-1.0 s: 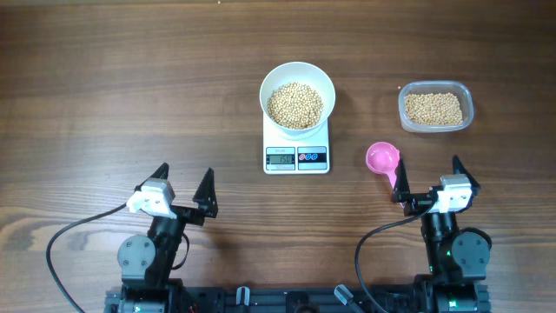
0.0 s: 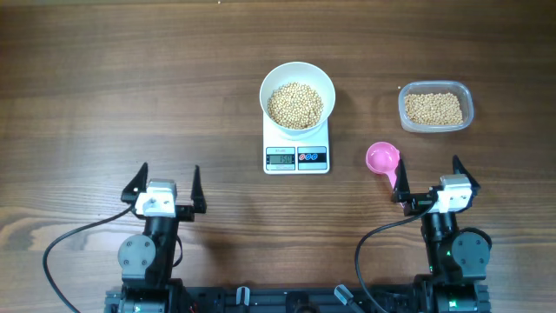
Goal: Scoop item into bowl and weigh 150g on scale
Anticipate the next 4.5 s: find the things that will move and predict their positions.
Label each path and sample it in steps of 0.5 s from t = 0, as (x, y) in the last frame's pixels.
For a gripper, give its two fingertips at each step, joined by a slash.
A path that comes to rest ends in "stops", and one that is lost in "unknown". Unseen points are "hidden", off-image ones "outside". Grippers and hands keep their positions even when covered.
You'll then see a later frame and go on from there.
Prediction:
robot's left gripper: (148, 164)/(196, 168) (133, 168)/(181, 164) (135, 168)/(183, 165) (135, 168)/(183, 165) (137, 168)/(185, 165) stops

